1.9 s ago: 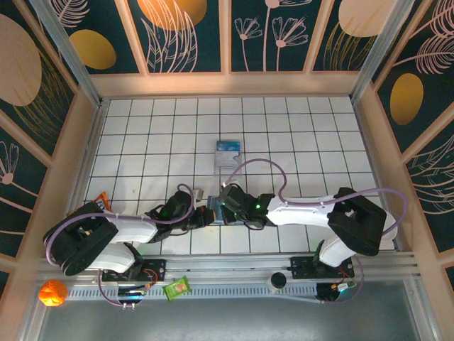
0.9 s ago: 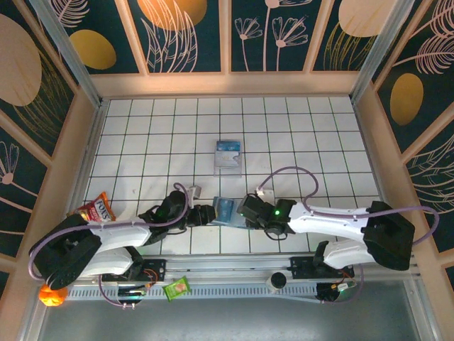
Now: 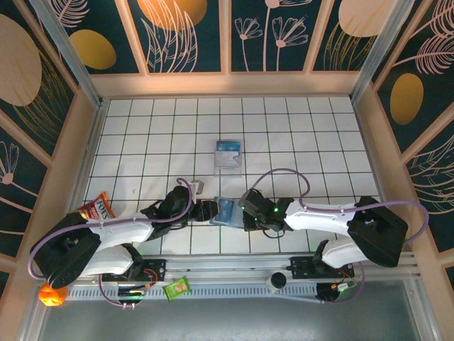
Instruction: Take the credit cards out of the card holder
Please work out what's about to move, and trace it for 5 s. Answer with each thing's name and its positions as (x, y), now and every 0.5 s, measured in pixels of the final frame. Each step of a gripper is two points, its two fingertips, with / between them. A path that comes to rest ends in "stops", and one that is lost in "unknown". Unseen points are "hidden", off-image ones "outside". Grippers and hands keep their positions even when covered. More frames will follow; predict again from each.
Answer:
blue card holder wallet: (232, 214) (235, 213) (239, 211) stops
robot's left gripper: (209, 207)/(218, 207) (209, 207)/(218, 207) (211, 204)/(219, 204) (213, 205)/(220, 205) (212, 205)/(220, 206) (212, 206)/(220, 206) (215, 206)/(219, 206) (221, 208)/(223, 208) stops
robot's right gripper: (248, 221)/(250, 221) (249, 215)/(251, 215) (240, 201)/(249, 201) (229, 201)/(234, 201) (232, 208)/(236, 208) (233, 209)/(238, 208) (234, 204)/(240, 203) (236, 205)/(241, 205) (237, 205)/(242, 206) stops

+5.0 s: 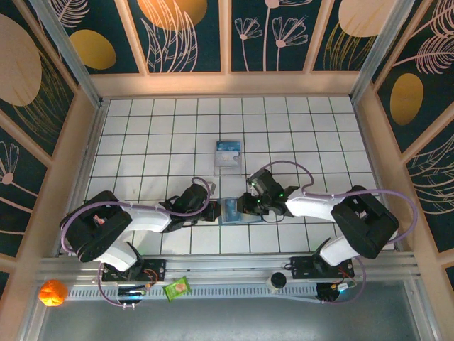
blue credit card: (232, 210) (232, 210) (230, 194) (229, 179) (227, 163) (219, 141) (225, 145) (227, 146) stops
robot's left gripper: (219, 209)/(219, 209) (220, 209)/(220, 209) (219, 209)/(219, 209) (213, 207)/(214, 207) (198, 199)/(212, 200) (190, 203)/(210, 203) (186, 202)/(207, 201) (186, 203)/(207, 202) (185, 204)/(207, 203) (185, 204)/(207, 203) (185, 201)/(206, 199)
robot's right gripper: (238, 208)/(242, 208) (237, 208)/(240, 209) (248, 206)/(248, 207) (253, 193)/(253, 193) (230, 163)/(231, 163) (220, 138)/(220, 138) (224, 142)/(224, 142) (227, 142)/(227, 142) (229, 145)/(229, 144) (229, 148)/(230, 144) (219, 131)/(222, 122)

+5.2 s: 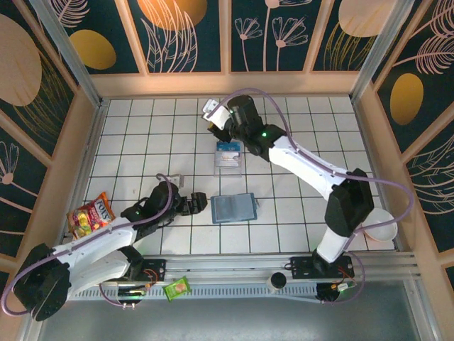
blue card holder wallet: (234, 208) (234, 208) (234, 208) (234, 208) (230, 208) (224, 209) stops
robot's left gripper: (183, 200)/(204, 198) (177, 201)/(197, 198) (176, 206)/(196, 203) (176, 206)/(196, 202) (183, 205)/(196, 204) (201, 207)/(201, 207) (208, 212)/(208, 212) stops
robot's right gripper: (211, 124)/(217, 115) (214, 162)/(222, 157) (219, 210)/(226, 205) (217, 214)/(223, 209) (216, 208)/(216, 208) (211, 206)/(211, 206) (212, 208)/(213, 207) (213, 206)/(213, 206) (233, 205)/(241, 203) (216, 196)/(218, 195) (232, 211)/(233, 210)

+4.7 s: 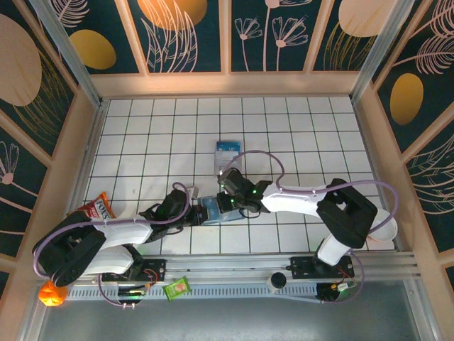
robot's right gripper: (220, 202)/(222, 201) (237, 213)/(238, 213) (225, 200)/(230, 199) (213, 207)/(219, 206) (213, 207)/(219, 207) (215, 206)/(221, 205) (215, 200)/(221, 199) (217, 203)/(222, 202) (218, 206)/(223, 205) stops

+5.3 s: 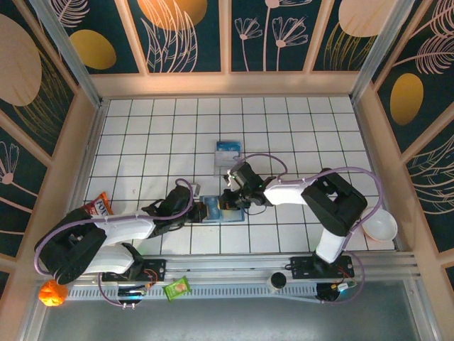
blue credit card: (213, 208) (215, 209) (216, 210) (220, 210) (227, 202) (228, 173) (230, 144) (230, 141) (230, 141) (229, 144) (228, 147)
robot's left gripper: (206, 210)/(206, 210) (208, 210)/(208, 210) (208, 210)/(208, 210) (208, 210)/(208, 210) (208, 210)/(211, 210) (199, 201)/(217, 202) (192, 202)/(211, 201) (186, 200)/(207, 199) (182, 202)/(204, 199) stops
robot's right gripper: (220, 207)/(220, 207) (221, 208)/(224, 208) (223, 209)/(224, 209) (228, 210)/(228, 210) (237, 209)/(237, 209) (229, 170)/(229, 170) (236, 143)/(236, 142) (233, 134)/(233, 134) (233, 140)/(233, 140) (234, 143)/(234, 143) (228, 144)/(229, 140)

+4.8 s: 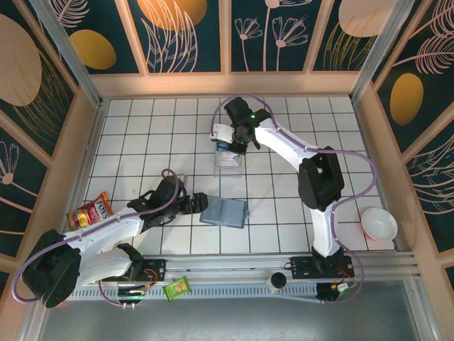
robot's left gripper: (182, 203)/(204, 200) (182, 203)/(203, 200) (174, 200)/(194, 195) (171, 206)/(190, 201) (171, 208)/(190, 202) (172, 208)/(191, 203) (188, 211)/(195, 209) (200, 210)/(200, 210) (207, 212)/(209, 212) (224, 213)/(226, 213) (236, 217)/(238, 217)
robot's right gripper: (232, 147)/(232, 145) (220, 130)/(223, 125) (219, 140)/(227, 138) (208, 210)/(214, 205) (206, 213)/(213, 208) (208, 214)/(212, 211) (212, 215)/(212, 215) (211, 214)/(211, 214) (212, 215)/(216, 212) (230, 190)/(237, 188) (238, 189)/(245, 187)

